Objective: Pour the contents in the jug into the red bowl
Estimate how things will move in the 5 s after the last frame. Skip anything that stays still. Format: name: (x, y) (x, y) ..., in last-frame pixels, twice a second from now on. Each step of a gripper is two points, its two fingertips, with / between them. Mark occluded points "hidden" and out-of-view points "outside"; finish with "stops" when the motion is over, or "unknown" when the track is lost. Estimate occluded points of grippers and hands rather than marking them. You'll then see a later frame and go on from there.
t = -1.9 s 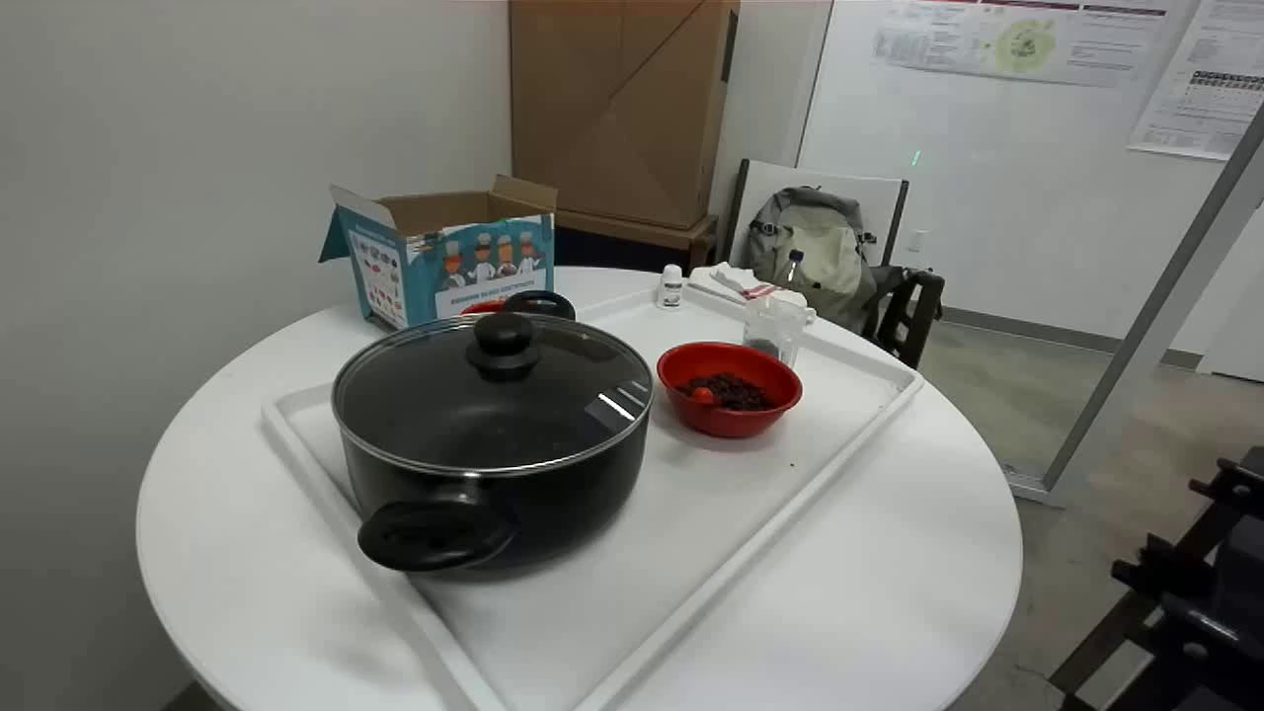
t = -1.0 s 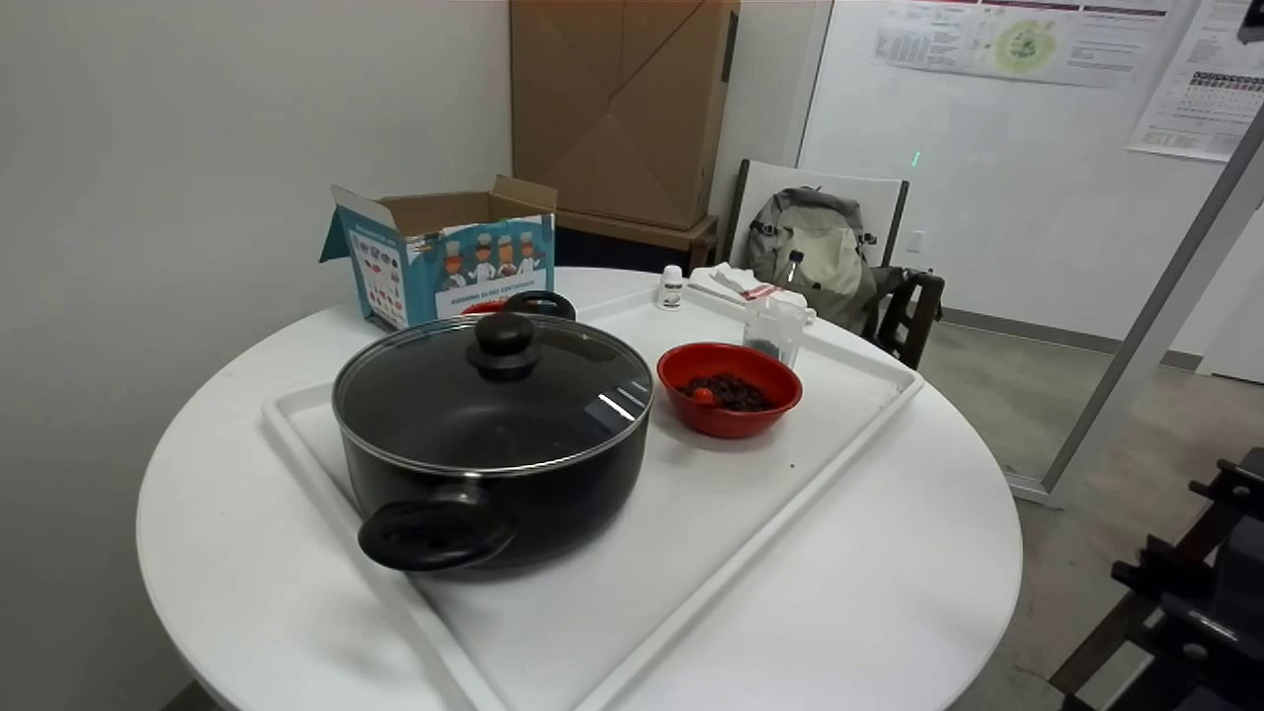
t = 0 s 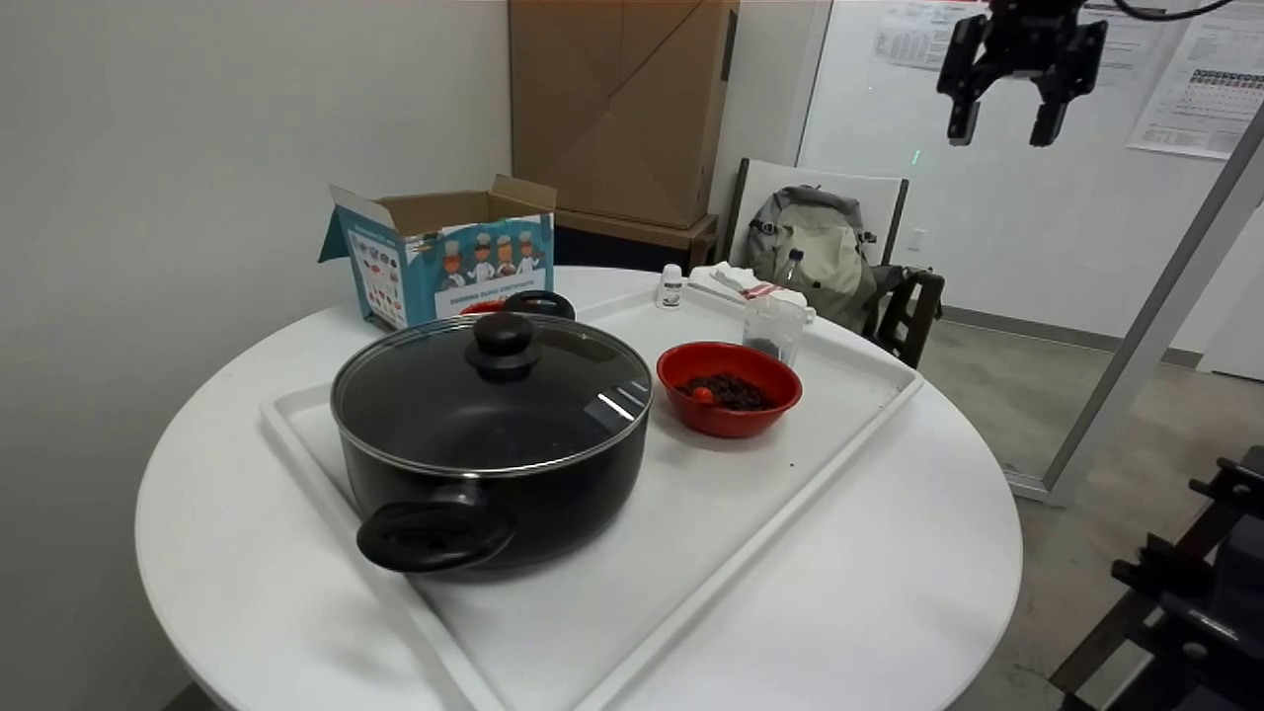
clear plastic measuring jug: (774, 328) (774, 328) (774, 328) (774, 328) (774, 328) (774, 328) (774, 332) (778, 327) (810, 278) (837, 272) (865, 266)
portion of dark beans: (762, 350) (762, 350) (762, 350) (762, 350) (762, 350) (762, 350) (762, 352) (766, 346) (798, 298) (828, 299) (859, 300)
gripper: (1036, 148)/(961, 150) (927, 194)/(858, 195) (886, 242)/(818, 244) (852, 279)/(787, 279) (828, 304)/(764, 304) (818, 330)/(767, 330) (800, 339)/(781, 339) (802, 337)/(783, 338) (851, 272)/(838, 274) (891, 199)/(885, 202) (916, 201)/(920, 205)

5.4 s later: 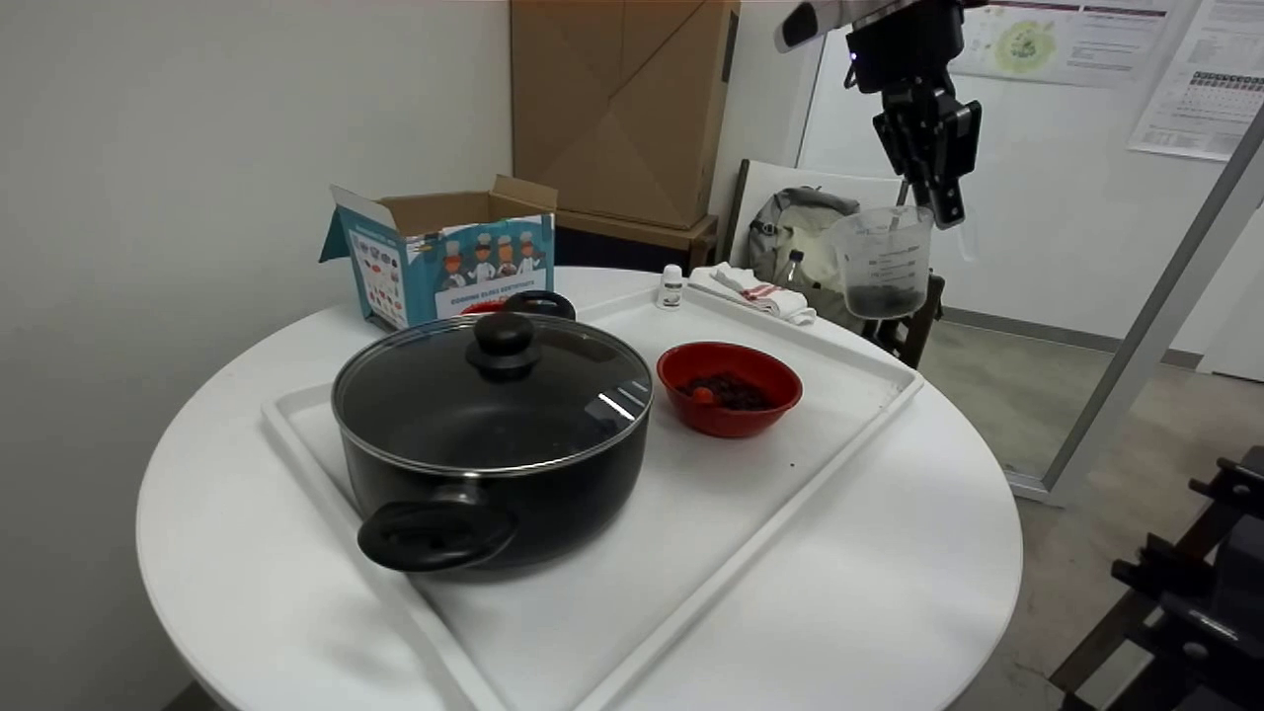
clear plastic measuring jug: (887, 261) (895, 266) (878, 261) (834, 251) (817, 257) (797, 262) (774, 257) (756, 250) (747, 243) (745, 234) (743, 225)
portion of dark beans: (883, 300) (894, 299) (876, 290) (830, 274) (813, 272) (792, 280) (762, 280) (746, 270) (741, 253) (737, 242) (734, 231)
gripper: (932, 218)/(947, 224) (950, 225)/(972, 231) (896, 219)/(916, 228) (859, 200)/(875, 213) (843, 224)/(859, 238) (817, 229)/(834, 243) (784, 226)/(803, 240) (771, 214)/(790, 228) (762, 196)/(779, 209) (747, 185)/(765, 197) (751, 180)/(768, 193)

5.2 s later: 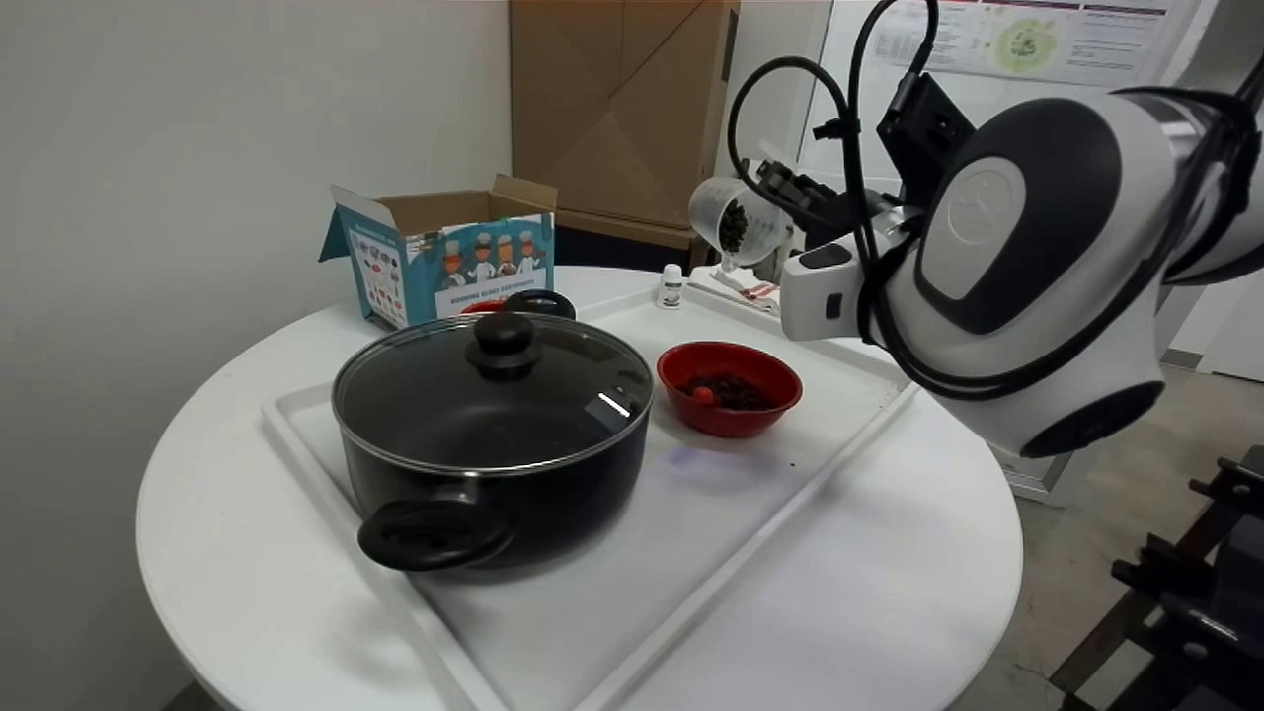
clear plastic measuring jug: (743, 221) (744, 205) (743, 195) (741, 189) (739, 183) (736, 171) (735, 158) (737, 150) (742, 145) (750, 146) (768, 161)
portion of dark beans: (733, 227) (736, 218) (737, 215) (737, 214) (737, 213) (733, 297) (733, 382) stops
gripper: (756, 173)/(773, 185) (763, 157)/(778, 169) (762, 152)/(776, 164) (762, 144)/(776, 156) (763, 142)/(776, 153) (763, 135)/(776, 146) (766, 123)/(778, 134) (770, 114)/(782, 125) (774, 109)/(786, 118) (782, 104)/(794, 114) (803, 129)/(814, 141)

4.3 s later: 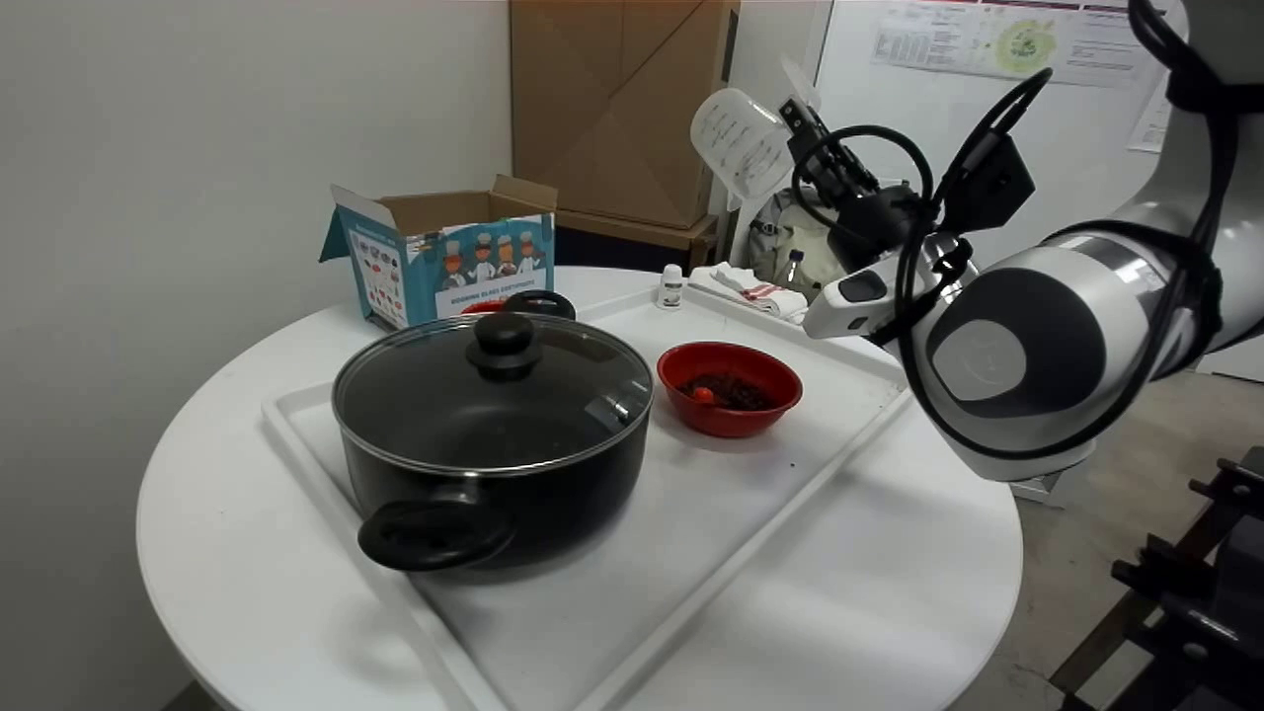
clear plastic measuring jug: (745, 142) (756, 151) (782, 172) (805, 175) (841, 176) (906, 184) (933, 243) (920, 288) (882, 322) (851, 350) (827, 363)
gripper: (779, 108)/(791, 117) (789, 117)/(801, 127) (816, 139)/(826, 155) (845, 169)/(854, 188) (884, 172)/(892, 194) (961, 146)/(966, 165) (1005, 211)/(1005, 226) (973, 264)/(968, 273) (931, 318)/(921, 319) (888, 372)/(877, 367) (875, 361)/(864, 356)

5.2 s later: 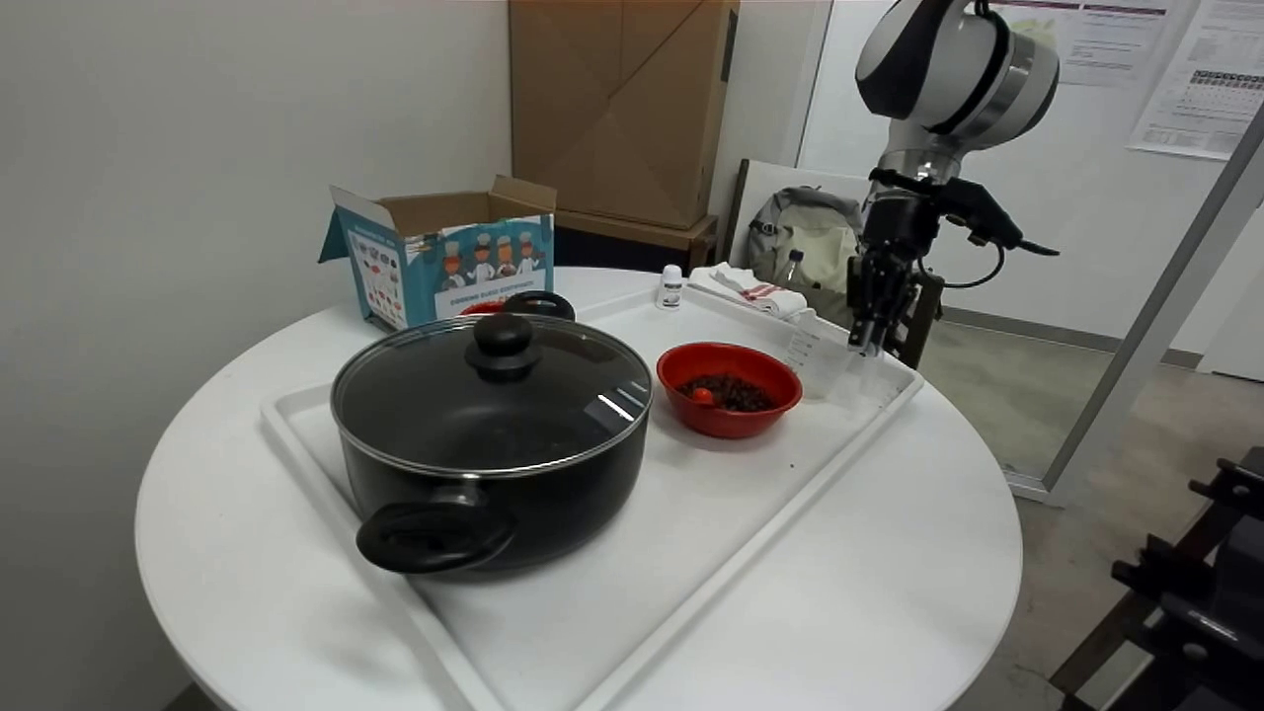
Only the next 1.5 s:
gripper: (871, 359)/(861, 355) (883, 359)/(868, 360) (909, 322)/(869, 325) (977, 271)/(932, 283)

